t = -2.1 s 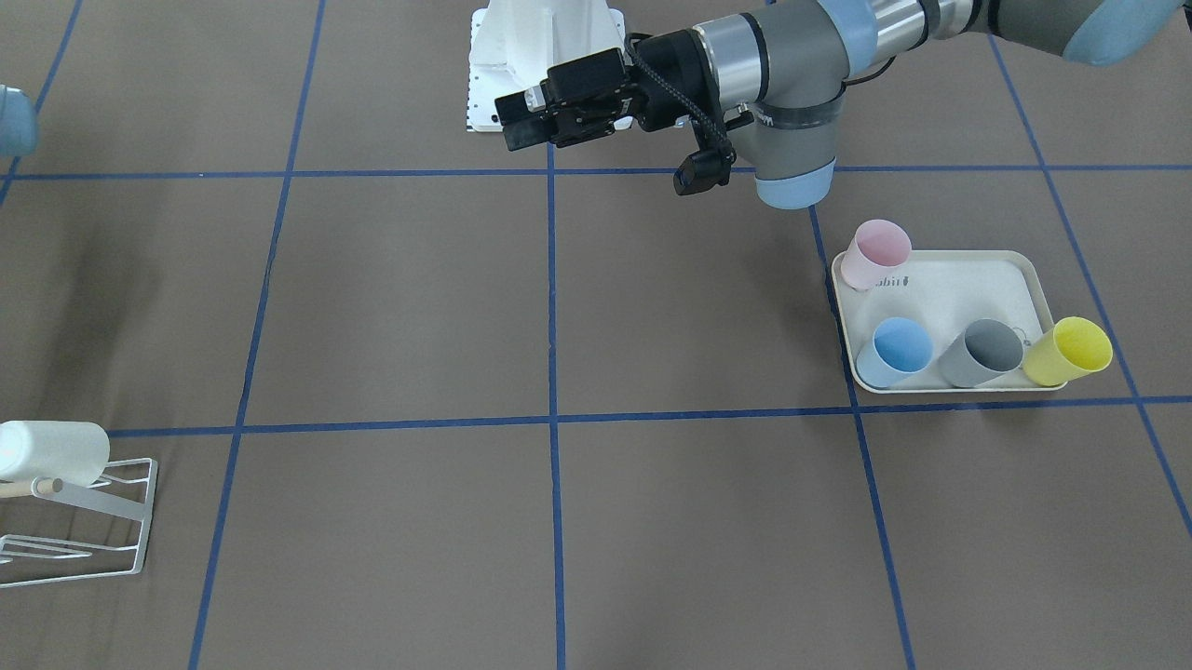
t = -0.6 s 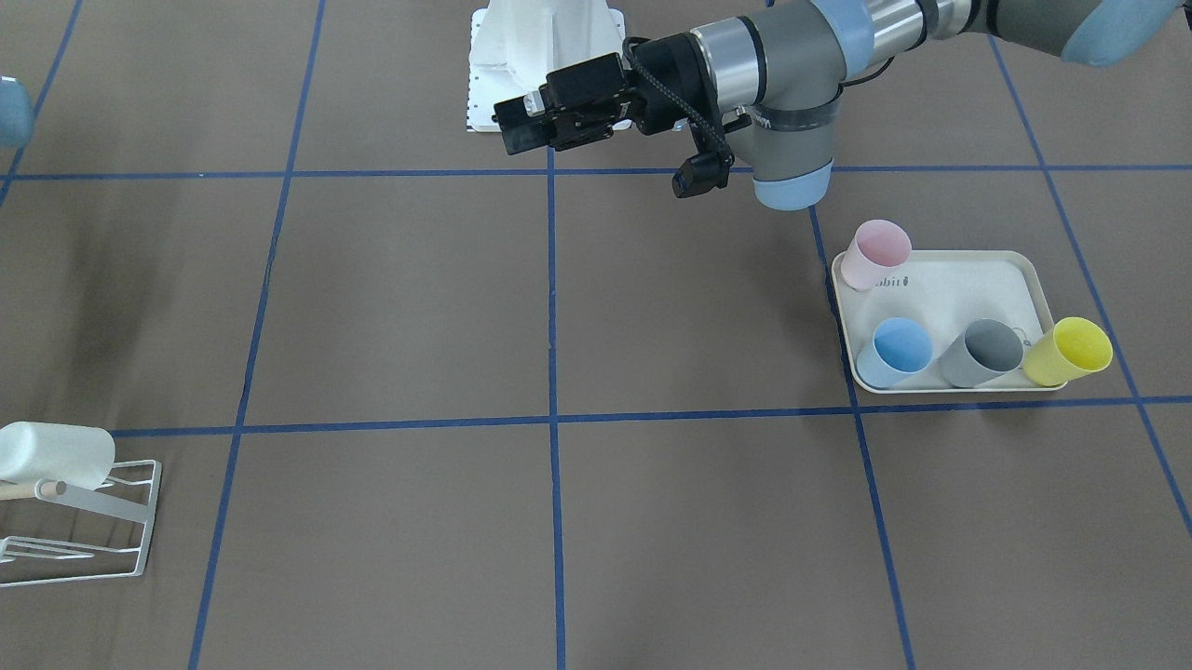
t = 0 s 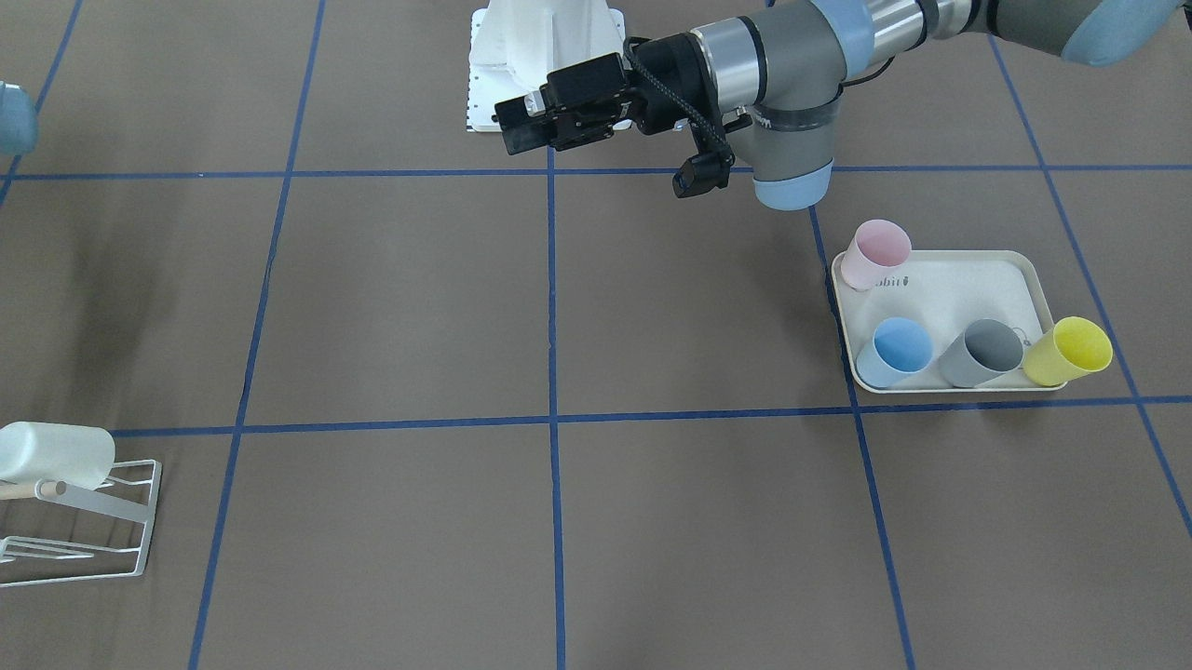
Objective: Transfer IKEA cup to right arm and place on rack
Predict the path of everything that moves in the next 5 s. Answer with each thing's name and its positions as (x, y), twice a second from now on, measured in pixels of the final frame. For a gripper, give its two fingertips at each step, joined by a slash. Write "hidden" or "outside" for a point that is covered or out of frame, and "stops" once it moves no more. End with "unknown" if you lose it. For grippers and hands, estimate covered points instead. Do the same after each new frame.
robot's left gripper: (504, 144)/(498, 119) (504, 145)/(498, 120) (506, 151)/(499, 127) (506, 152)/(499, 128) (508, 154)/(501, 129) (620, 232)/(609, 199) (834, 304)/(804, 277) (924, 282)/(878, 268) (945, 254)/(896, 245) (930, 244)/(884, 237) (920, 245)/(875, 239)
robot's right gripper: outside outside outside outside outside outside outside (11, 359)/outside (38, 351)/outside (61, 340)/outside (64, 329)/outside

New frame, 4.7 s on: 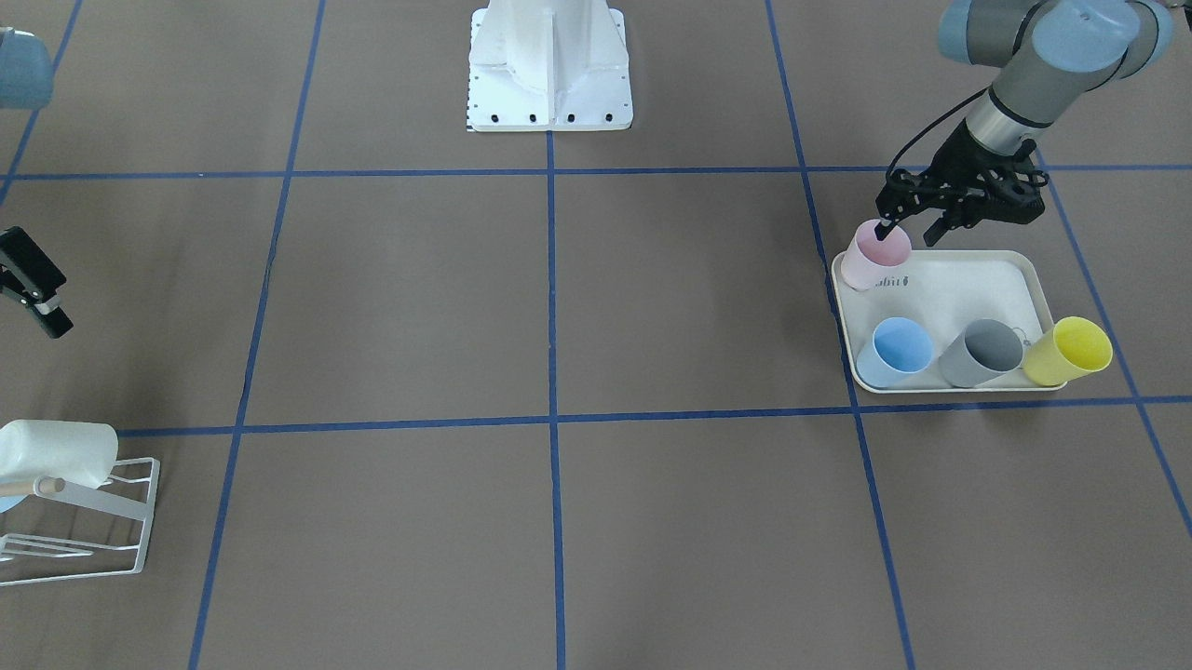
pink cup: (875, 253) (873, 252) (870, 250) (870, 220) (746, 197) (613, 175) (531, 129) (520, 62) (501, 26) (486, 10) (474, 4)
robot's left gripper: (925, 244)/(880, 237) (915, 247)/(875, 242) (897, 248)/(888, 246) (897, 222)/(896, 222) (799, 201)/(798, 201) (592, 174)/(591, 174) (555, 139)/(555, 138) (545, 68)/(545, 66) (520, 29)/(520, 27) (505, 14)/(506, 13) (493, 7)/(493, 6)
robot's right gripper: (63, 334)/outside (65, 327)/outside (63, 325)/outside (72, 311)/(3, 322) (173, 259)/(117, 278) (262, 176)/(244, 204) (344, 81)/(346, 121) (401, 10)/(410, 55) outside/(430, 39) outside/(435, 36) outside/(441, 32)

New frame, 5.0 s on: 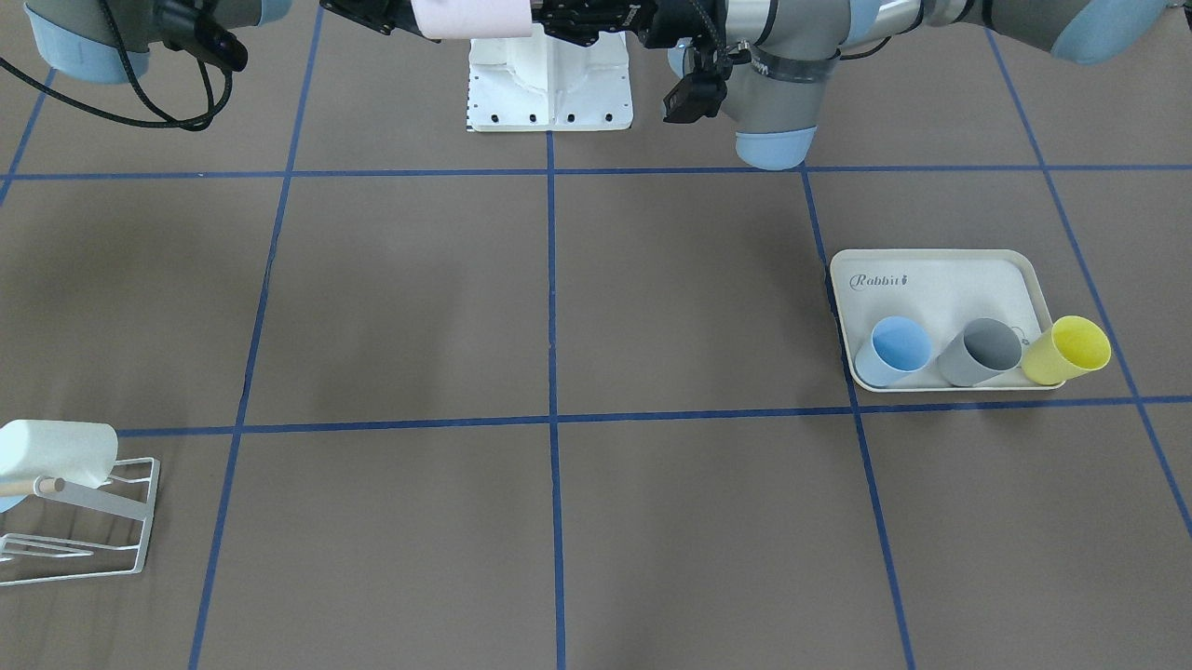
pink cup: (473, 4) (461, 2) (416, 19) (366, 38) (194, 173) hidden hidden hidden hidden hidden hidden
robot's left gripper: (493, 7)/(493, 5) (479, 3)/(479, 1) (475, 15)/(476, 4) (497, 41)/outside (528, 91)/(536, 46) (542, 141)/(544, 96) (546, 159)/(546, 112) (546, 163)/(544, 117) stops
robot's right gripper: outside/(441, 32) outside/(445, 25) outside/(449, 14) (385, 9)/(398, 42) (152, 190)/(164, 203) outside outside outside outside outside outside

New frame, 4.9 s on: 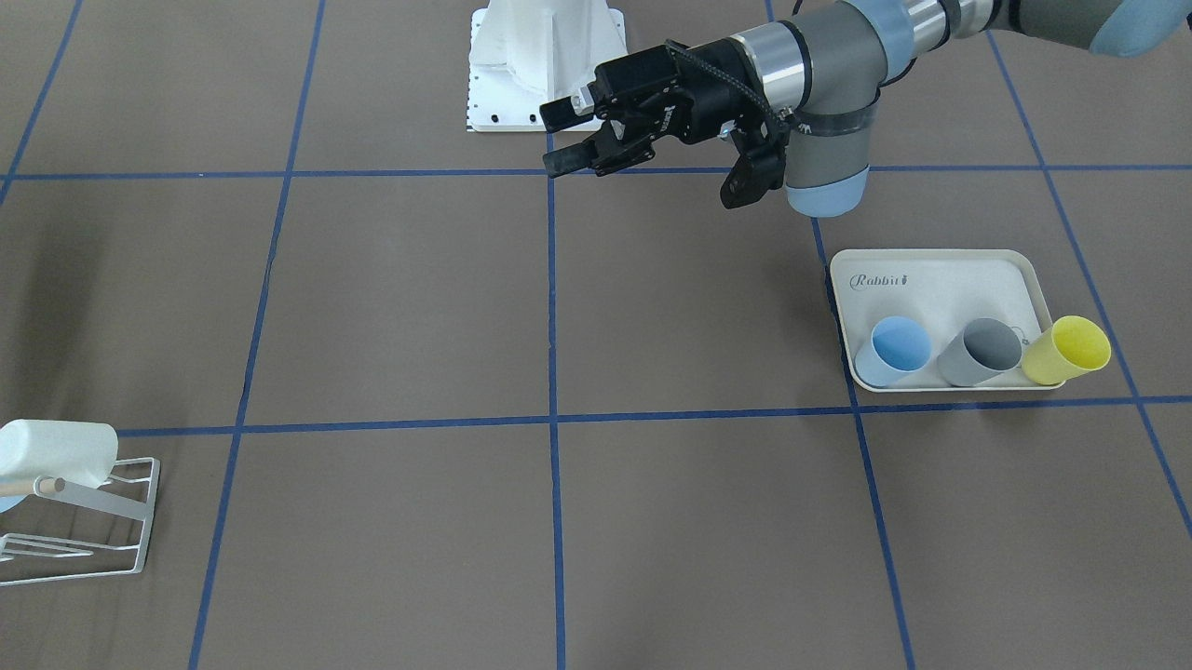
robot's left gripper: (545, 167)/(543, 122) (546, 169)/(543, 124) (546, 169)/(543, 124) (546, 168)/(544, 123) (546, 169)/(544, 124) (547, 169)/(545, 124) (575, 227)/(556, 180) (796, 344)/(749, 305) (1079, 371)/(1011, 342) (1179, 359)/(1106, 339) (1172, 346)/(1106, 335)

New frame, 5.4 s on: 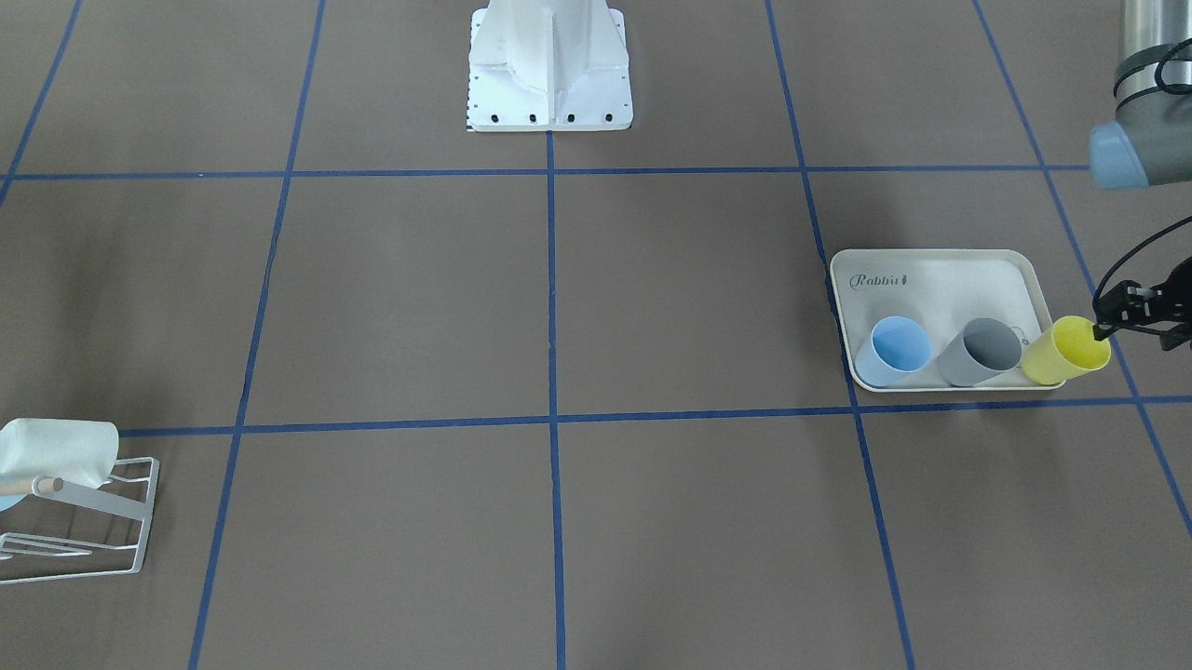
yellow cup: (1067, 350) (1067, 350) (1067, 350) (1067, 350) (1105, 341) (1146, 332) (1107, 281) (933, 221) (688, 167) (636, 129) (605, 92)
robot's left gripper: (1160, 344)/(1099, 334) (1148, 344)/(1093, 335) (1126, 347)/(1074, 336) (1109, 352)/(1081, 346) (1093, 343)/(1090, 342) outside (1181, 278)/(1178, 278) (944, 213)/(941, 212) (709, 178)/(707, 176) (604, 125)/(602, 122) (585, 96)/(584, 94)
robot's right gripper: outside outside outside outside outside outside outside (108, 251)/(53, 277) (310, 199)/(272, 237) (383, 157)/(351, 198) (447, 84)/(430, 129)

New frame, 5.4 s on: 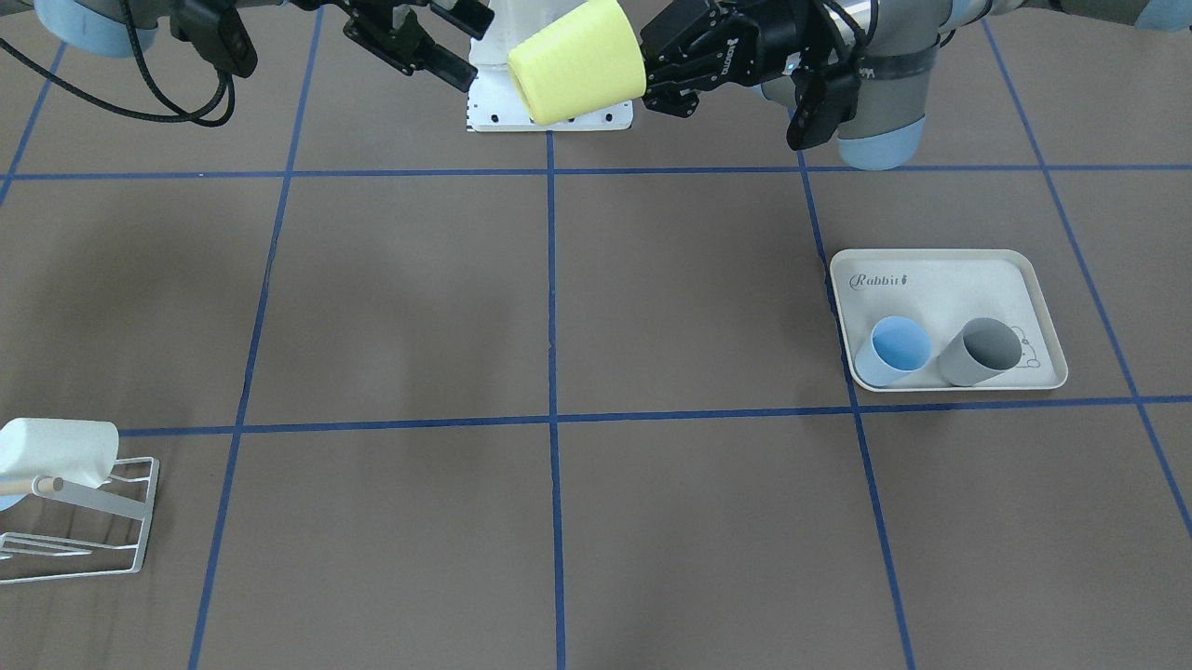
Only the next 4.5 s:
yellow cup: (577, 60) (554, 40) (531, 21) (516, 11) (508, 10) (425, 87) (277, 234) (129, 379) (78, 452) (26, 524)
robot's left gripper: (592, 83)/(593, 81) (582, 51)/(582, 48) (551, 32)/(551, 29) (521, 29)/(522, 25) (519, 31)/(519, 24) (532, 57)/(536, 6) (632, 149)/(638, 102) (680, 271)/(658, 231) (676, 287)/(645, 244) (670, 291)/(638, 250)
robot's right gripper: (489, 15)/(478, 67) (484, 7)/(480, 57) (483, 4)/(481, 54) (485, 3)/(482, 53) (495, 17)/(492, 52) (479, 32)/(476, 65) (380, 210)/(362, 231) (130, 400)/(86, 399) outside outside

